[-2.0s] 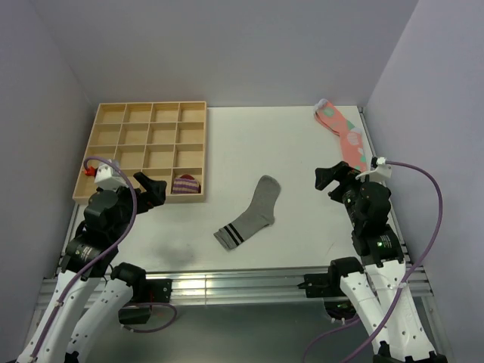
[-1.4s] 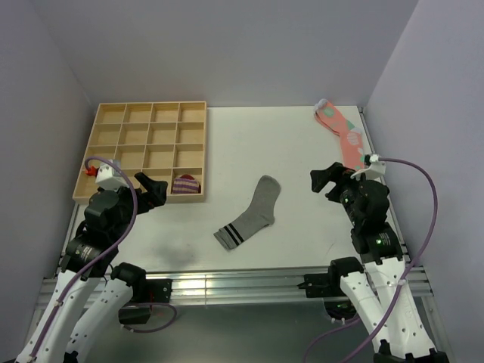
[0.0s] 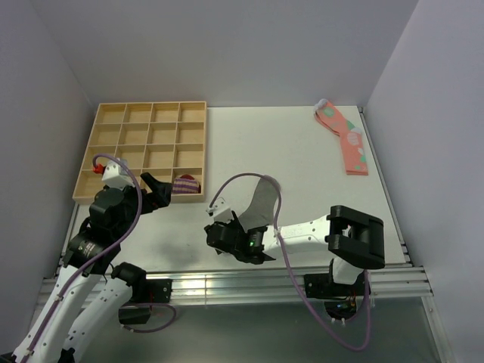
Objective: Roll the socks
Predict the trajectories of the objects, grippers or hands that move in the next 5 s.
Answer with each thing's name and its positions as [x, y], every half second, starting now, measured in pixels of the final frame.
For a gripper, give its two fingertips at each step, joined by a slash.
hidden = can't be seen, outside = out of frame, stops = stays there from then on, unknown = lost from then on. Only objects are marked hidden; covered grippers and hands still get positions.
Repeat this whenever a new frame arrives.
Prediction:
grey sock with black stripes: [252, 216] [251, 216] [250, 217] [255, 217] [257, 216] [260, 215] [261, 214] [262, 214] [263, 214] [264, 214] [267, 212]
robot's left gripper: [146, 190]/[170, 184] [148, 190]/[171, 184] [149, 190]/[173, 185] [154, 192]/[175, 186] [188, 210]/[197, 208] [218, 224]/[226, 226] [231, 228]/[238, 232] [238, 229]/[246, 234] [244, 234]/[250, 239] [252, 235]/[252, 235] [255, 234]/[255, 234]
robot's right gripper: [215, 238]/[229, 230] [217, 243]/[227, 236] [217, 244]/[224, 239] [228, 246]/[232, 244] [233, 245]/[237, 243] [240, 244]/[243, 244] [248, 244]/[250, 244] [252, 243]/[253, 244] [252, 244]/[254, 244] [252, 243]/[255, 244] [258, 229]/[265, 229]

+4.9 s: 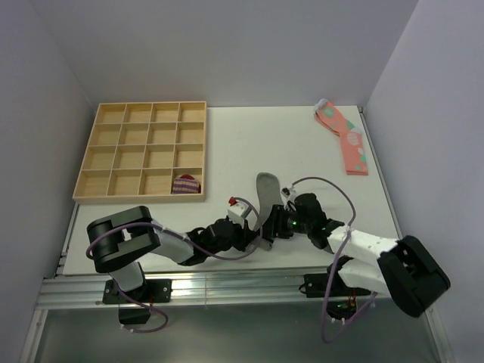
grey sock with black stripes: [267, 212] [268, 212] [269, 212] [269, 213] [269, 213] [269, 213] [270, 212] [266, 209] [263, 207] [262, 207] [257, 210]
robot's left gripper: [256, 234]/[256, 234] [255, 235]/[255, 235] [254, 236]/[254, 236] [254, 237]/[254, 237] [257, 237]/[257, 237] [258, 236]/[258, 236] [251, 234]/[259, 237] [238, 231]/[251, 235] [242, 229]/[252, 232] [251, 229]/[251, 229] [241, 234]/[241, 234]
robot's right gripper: [257, 232]/[263, 232] [261, 229]/[267, 229] [261, 236]/[268, 236] [262, 241]/[269, 241] [261, 239]/[270, 239] [262, 242]/[269, 242] [263, 242]/[265, 242] [259, 237]/[260, 237] [256, 236]/[257, 237] [254, 234]/[259, 236] [262, 227]/[269, 228]

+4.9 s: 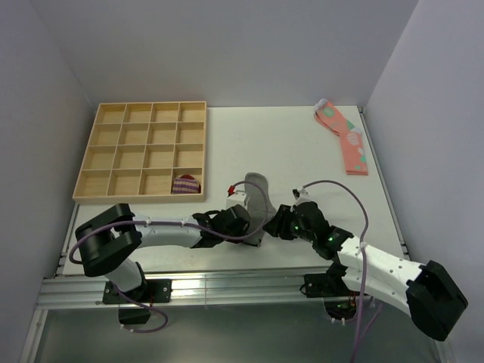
grey sock with black stripes: [257, 209] [254, 214] [253, 217] [253, 217] [253, 218] [253, 219] [253, 220] stops
robot's left gripper: [243, 233]/[243, 233] [237, 239]/[237, 239] [237, 241]/[237, 241] [238, 241]/[238, 241] [238, 242]/[238, 242] [238, 241]/[238, 241] [235, 240]/[240, 241] [225, 238]/[235, 239] [230, 236]/[239, 237] [236, 238]/[243, 241] [239, 242]/[245, 247]
robot's right gripper: [263, 227]/[270, 228] [248, 242]/[255, 239] [243, 246]/[250, 241] [242, 250]/[249, 246] [239, 252]/[248, 247] [239, 250]/[244, 247] [240, 250]/[243, 249] [244, 253]/[247, 252] [249, 252]/[252, 252] stops

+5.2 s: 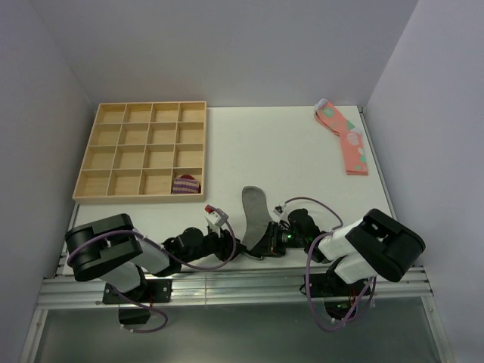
robot's left gripper: [241, 241]/[246, 247] [243, 244]/[248, 250] [248, 245]/[249, 247] [257, 243]/[257, 243] [256, 243]/[256, 243] [254, 242]/[254, 242] [252, 243]/[252, 243] [247, 241]/[247, 241] [242, 239]/[242, 239] [239, 237]/[239, 237] [239, 237]/[239, 237]
robot's right gripper: [251, 252]/[253, 253] [252, 252]/[254, 253] [253, 252]/[255, 253] [254, 248]/[260, 250] [265, 233]/[272, 234] [256, 237]/[261, 235] [249, 235]/[254, 233] [248, 247]/[253, 246] [244, 248]/[252, 246] stops

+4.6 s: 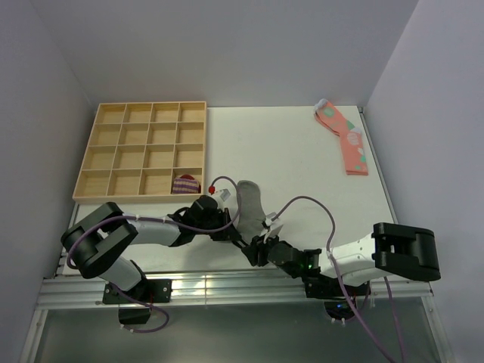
grey sock with black stripes: [250, 215] [250, 214] [250, 214] [249, 214] [245, 215] [240, 216] [236, 216] stops
robot's left gripper: [239, 237]/[239, 237] [239, 237]/[239, 237] [239, 237]/[239, 237] [238, 236]/[238, 236] [235, 237]/[237, 237] [225, 236]/[230, 236] [220, 234]/[226, 234] [223, 228]/[229, 231] [228, 233]/[234, 236] [228, 234]/[234, 237] [233, 236]/[233, 236]
robot's right gripper: [242, 249]/[250, 244] [241, 248]/[249, 243] [241, 248]/[250, 242] [241, 245]/[247, 242] [243, 246]/[247, 244] [237, 244]/[240, 242] [236, 244]/[238, 243] [238, 245]/[240, 245] [239, 247]/[241, 247] [240, 246]/[242, 246] [243, 245]/[245, 245]

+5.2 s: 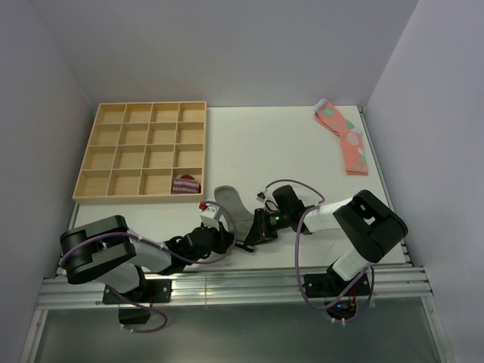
robot's left gripper: [235, 236]/[235, 236] [227, 237]/[232, 239] [226, 237]/[233, 241] [234, 240]/[241, 244] [235, 240]/[241, 244] [239, 242]/[239, 242] [242, 245]/[242, 245] [245, 249]/[245, 249] [240, 248]/[240, 248] [233, 249]/[233, 249] [230, 250]/[230, 250]
robot's right gripper: [244, 243]/[246, 243] [245, 243]/[246, 244] [244, 243]/[245, 244] [244, 243]/[245, 243] [245, 242]/[246, 243] [246, 241]/[247, 242] [249, 237]/[253, 238] [257, 228]/[262, 229] [252, 235]/[257, 232] [239, 248]/[245, 242] [233, 251]/[240, 244]

